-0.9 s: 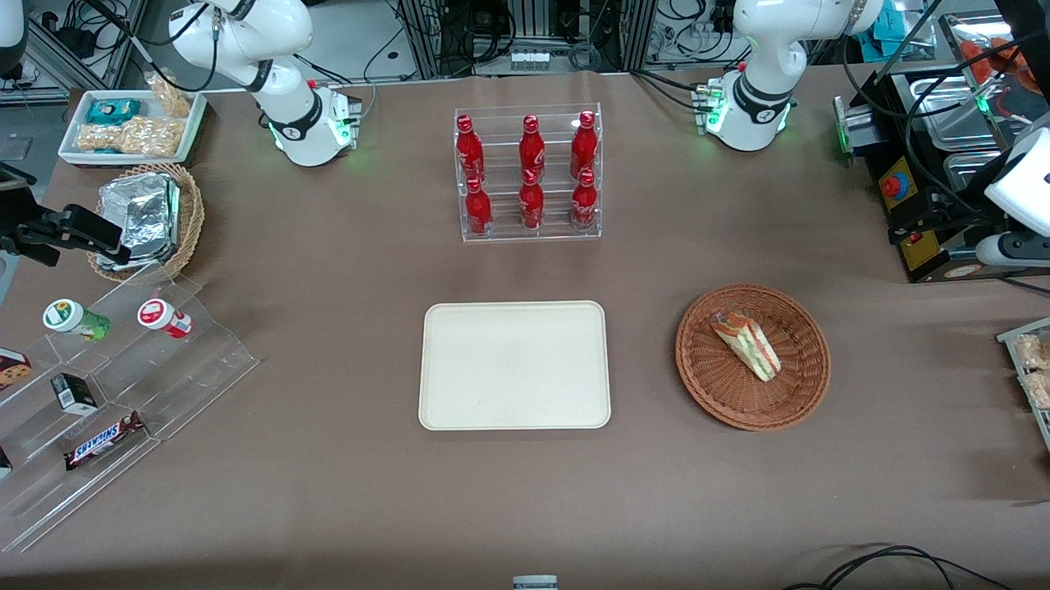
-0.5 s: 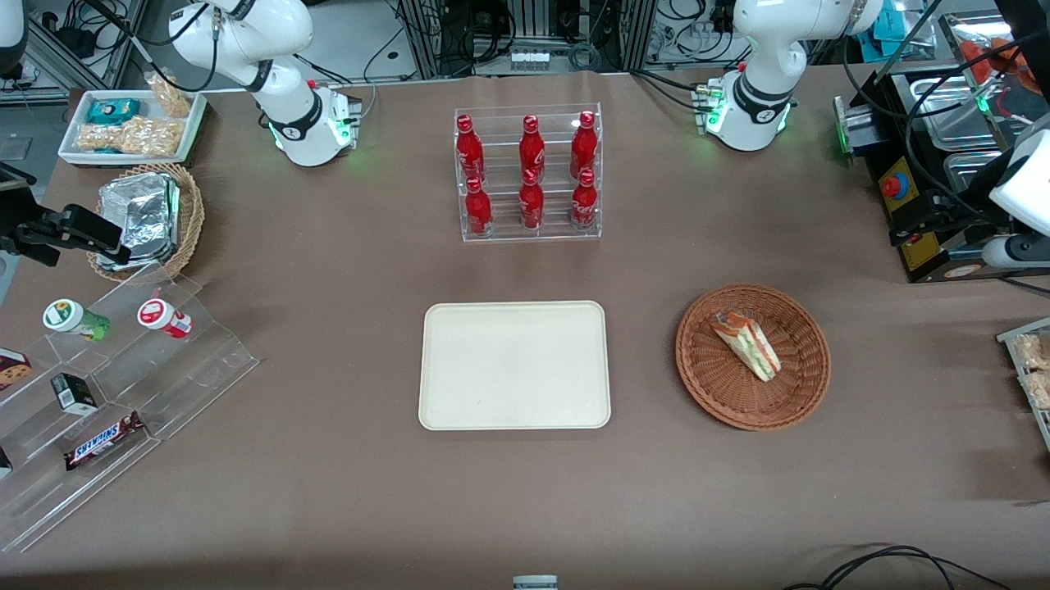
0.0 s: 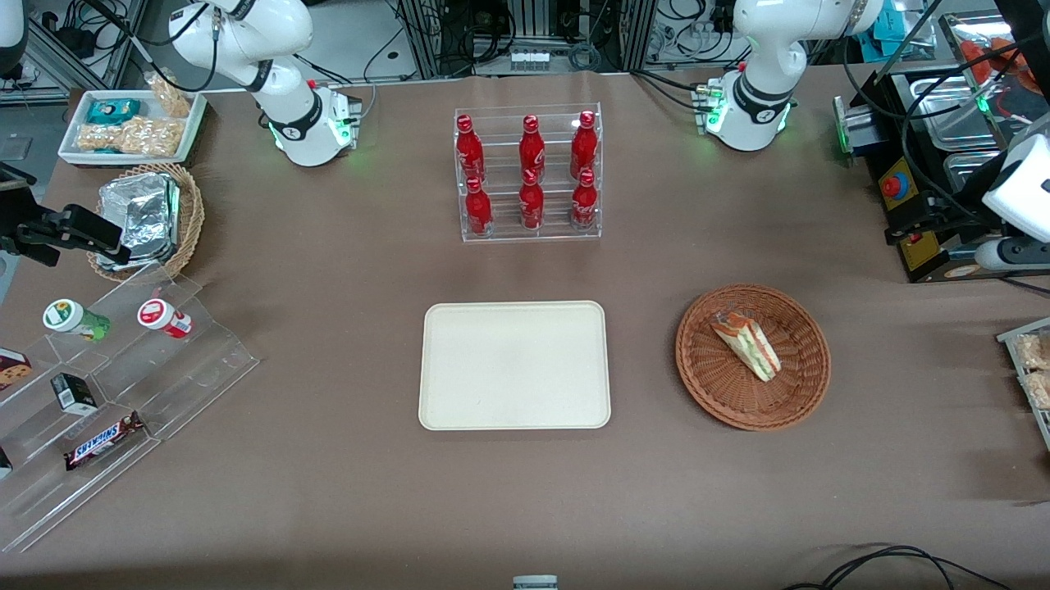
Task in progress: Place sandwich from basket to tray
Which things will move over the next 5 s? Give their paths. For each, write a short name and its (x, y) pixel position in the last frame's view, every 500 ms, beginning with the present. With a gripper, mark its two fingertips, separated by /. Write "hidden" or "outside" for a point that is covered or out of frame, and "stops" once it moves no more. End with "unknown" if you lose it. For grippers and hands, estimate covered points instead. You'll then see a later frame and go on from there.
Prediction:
wrapped triangular sandwich: (746, 344) (746, 344) (746, 344) (746, 344) (746, 344) (744, 340) (665, 348) (566, 357) (527, 361) (516, 364) (512, 365)
gripper: (891, 238)/(959, 236) (831, 265)/(892, 258) (759, 326)/(806, 303) (735, 341)/(764, 309) (732, 340)/(753, 315) (750, 324)/(757, 317) (663, 326)/(669, 322) (552, 342)/(559, 340) (512, 327)/(518, 326) (512, 339)/(518, 339) (505, 346)/(519, 345)

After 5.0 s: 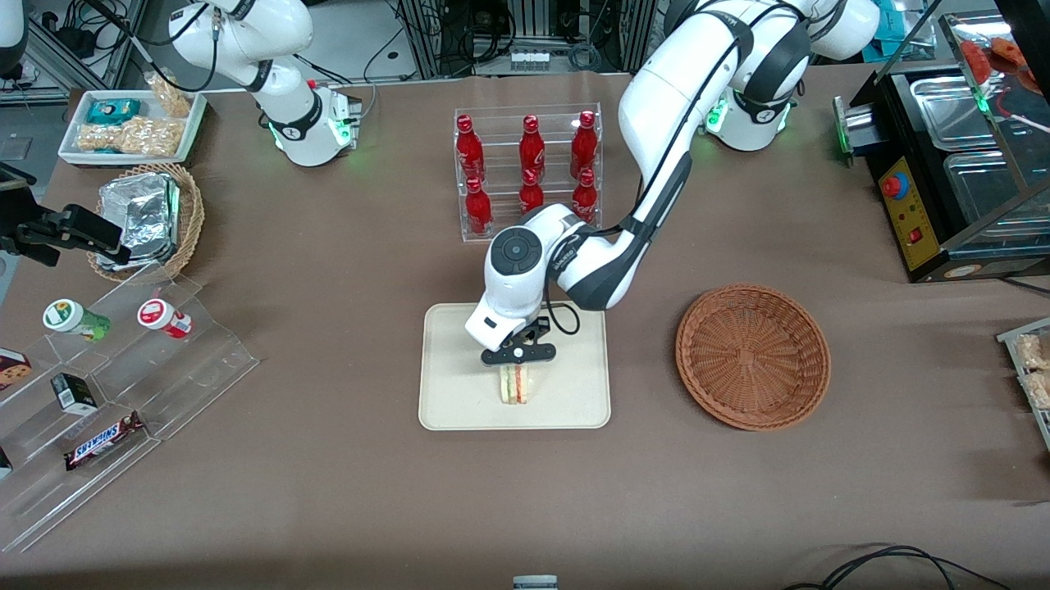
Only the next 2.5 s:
gripper: (507, 346)/(518, 345) (492, 339)/(537, 334) (562, 317)/(615, 302) (681, 327)/(734, 310) (780, 292)/(837, 278) (847, 266)/(908, 256)

